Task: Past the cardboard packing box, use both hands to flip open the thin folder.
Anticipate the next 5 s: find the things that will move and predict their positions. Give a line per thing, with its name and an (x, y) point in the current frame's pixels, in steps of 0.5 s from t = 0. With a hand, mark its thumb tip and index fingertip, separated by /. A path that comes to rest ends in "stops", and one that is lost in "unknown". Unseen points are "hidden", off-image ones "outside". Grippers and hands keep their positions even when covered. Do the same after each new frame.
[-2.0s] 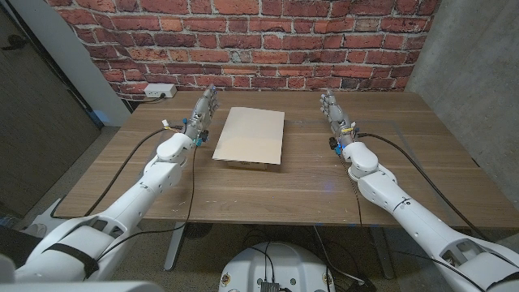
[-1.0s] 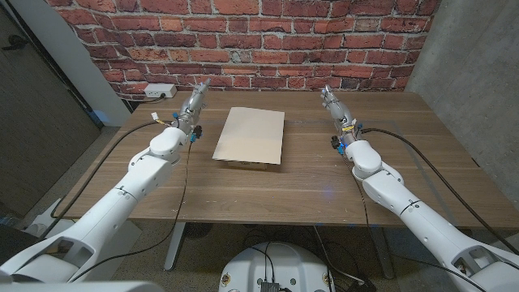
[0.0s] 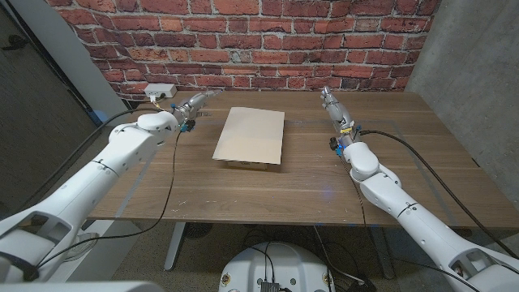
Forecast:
thin beige folder: (251, 135) (251, 135) (251, 135) (251, 135) (251, 135) (251, 135) (251, 135) (251, 136) (252, 134) (254, 129) (256, 126)
left robot hand: (223, 91)/(217, 94) (224, 98)/(218, 101) (225, 105)/(219, 108) (228, 110)/(223, 113) (231, 112)/(229, 115) (234, 115)/(231, 117) (235, 119)/(232, 119) (235, 123)/(233, 121) (236, 122)/(235, 121) (237, 118)/(236, 118) (239, 113)/(237, 114)
right robot hand: (326, 87)/(322, 91) (327, 88)/(323, 92) (327, 89)/(323, 93) (329, 90)/(325, 94) (332, 90)/(328, 94) stops

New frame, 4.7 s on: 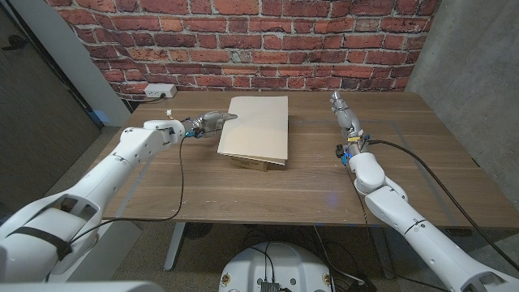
thin beige folder: (255, 127) (257, 126) (260, 123) (262, 120) (263, 117) (264, 114) (264, 114) (265, 113) (265, 113) (263, 112) (261, 110)
left robot hand: (238, 116)/(236, 117) (240, 111)/(238, 113) (243, 107)/(241, 109) (245, 103)/(243, 106) (246, 101)/(244, 103) (246, 98)/(245, 101) stops
right robot hand: (336, 91)/(331, 97) (332, 91)/(328, 98) (328, 90)/(322, 98) (323, 90)/(317, 97) (318, 90)/(312, 98) (313, 89)/(306, 99) (312, 85)/(302, 94) (311, 84)/(301, 95) (313, 83)/(306, 91) (310, 85)/(301, 94) (306, 85)/(296, 95)

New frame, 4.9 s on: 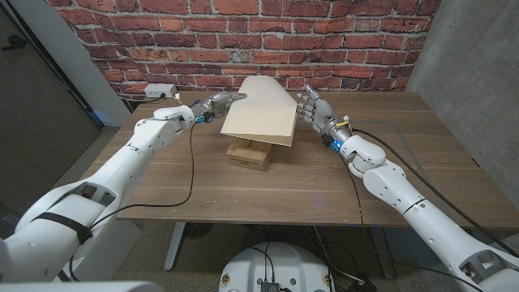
right robot hand: (307, 85)/(297, 95) (305, 86)/(294, 97) (304, 87)/(293, 99) (307, 86)/(298, 97) (310, 86)/(303, 96) (312, 85)/(305, 95) (308, 85)/(296, 96) (303, 84)/(290, 94) (299, 82)/(286, 88) (291, 91)/(282, 95) (282, 100)/(279, 102)

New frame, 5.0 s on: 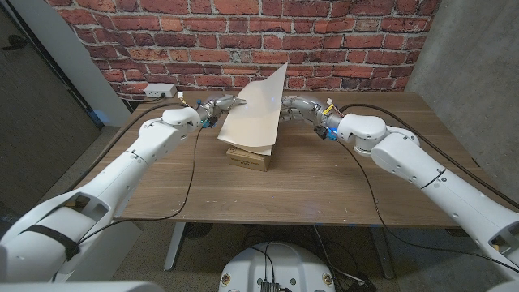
thin beige folder: (256, 112) (258, 112) (260, 113) (262, 112) (263, 109) (263, 106) (260, 103) (256, 99) (254, 97) (260, 98) (263, 99)
left robot hand: (247, 101)/(245, 103) (248, 100)/(246, 102) (249, 99)/(247, 101) (250, 97)/(248, 99) (252, 96)/(249, 98) (250, 94)/(249, 97) (244, 93)/(246, 96) (236, 92)/(242, 94) (233, 93)/(241, 94) (236, 95)/(245, 95) (236, 98)/(245, 96)
right robot hand: (282, 100)/(279, 102) (283, 99)/(281, 97) (284, 98)/(282, 92) (283, 97)/(282, 87) (276, 95)/(275, 85) (264, 87)/(264, 83) (250, 76)/(253, 79) (237, 66)/(242, 75) (228, 61)/(233, 70) (215, 58)/(220, 67) (205, 54)/(211, 65)

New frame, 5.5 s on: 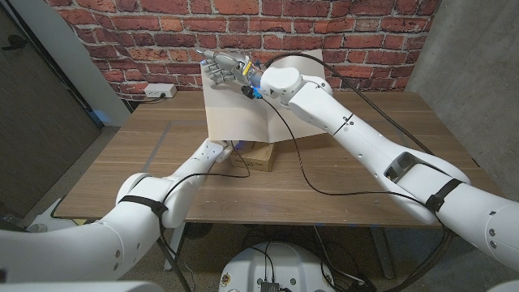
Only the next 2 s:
left robot hand: (236, 100)/(246, 97) (233, 100)/(242, 98) (229, 100)/(239, 98) (227, 101)/(236, 99) (223, 102)/(233, 100)
right robot hand: (195, 49)/(201, 62) (211, 35)/(217, 51) (226, 21)/(233, 40) (248, 11)/(253, 31) (277, 2)/(277, 18)

